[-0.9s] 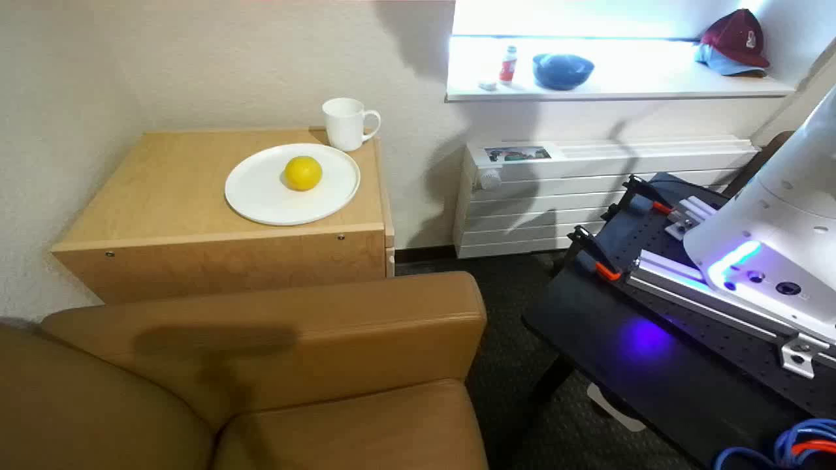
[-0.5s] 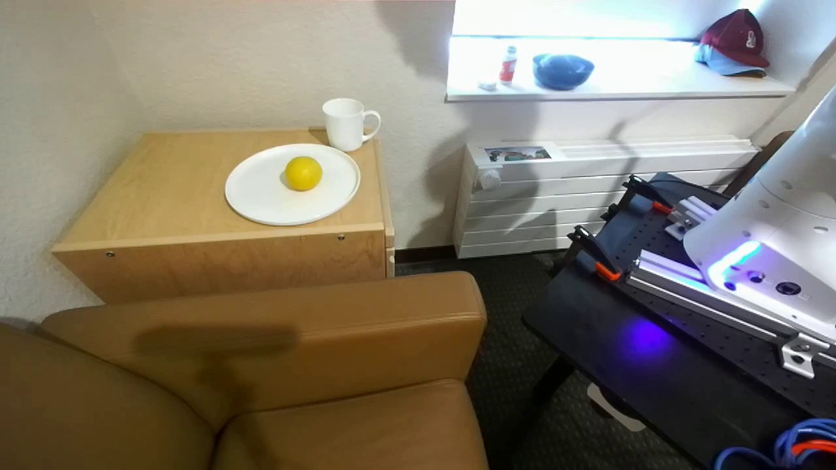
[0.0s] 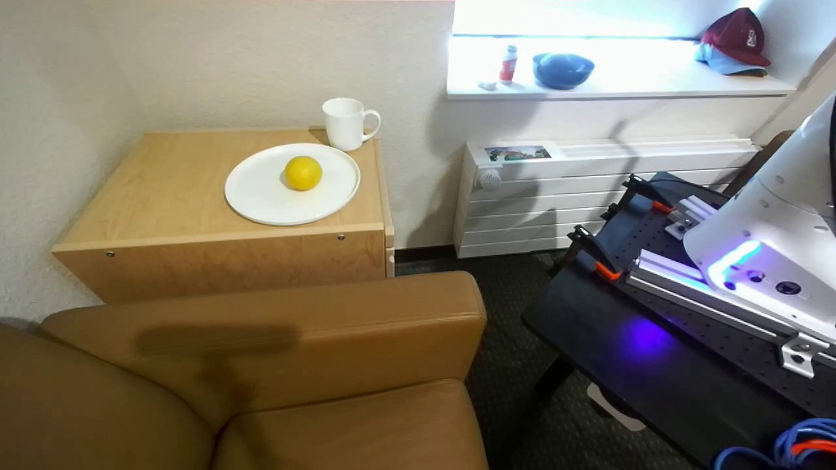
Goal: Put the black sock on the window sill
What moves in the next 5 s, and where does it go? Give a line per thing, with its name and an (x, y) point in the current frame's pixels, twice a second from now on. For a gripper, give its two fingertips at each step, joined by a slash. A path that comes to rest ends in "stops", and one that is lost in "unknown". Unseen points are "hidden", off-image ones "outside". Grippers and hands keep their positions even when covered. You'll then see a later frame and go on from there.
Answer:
gripper: outside outside outside outside outside (595, 21)/(561, 14) (593, 29)/(561, 21) (585, 49)/(558, 39) (581, 56)/(557, 45) (574, 66)/(554, 55) (567, 67)/(559, 62)

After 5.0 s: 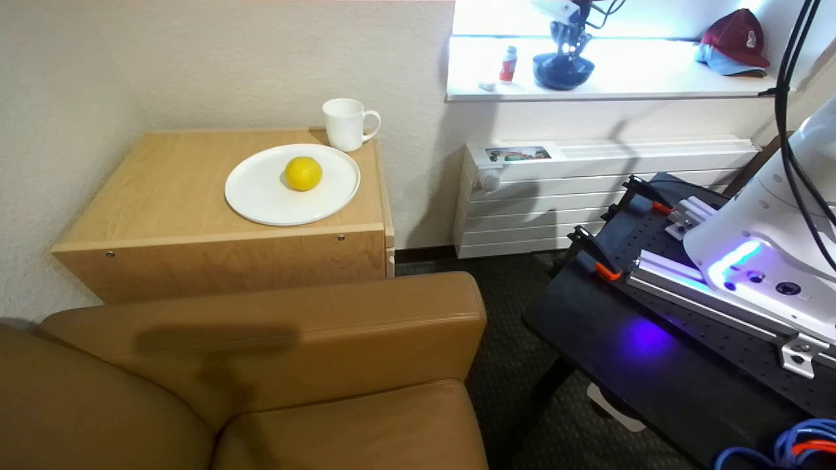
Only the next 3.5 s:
black sock: (562, 65) (571, 56) (610, 20) (623, 12) (616, 31) (614, 47) (607, 55) (605, 67)
gripper: (567, 67)/(559, 62) (571, 57)/(569, 56) outside outside (619, 30)/(618, 28) (617, 34)/(616, 33) (605, 42)/(605, 40) (596, 59)/(598, 55)

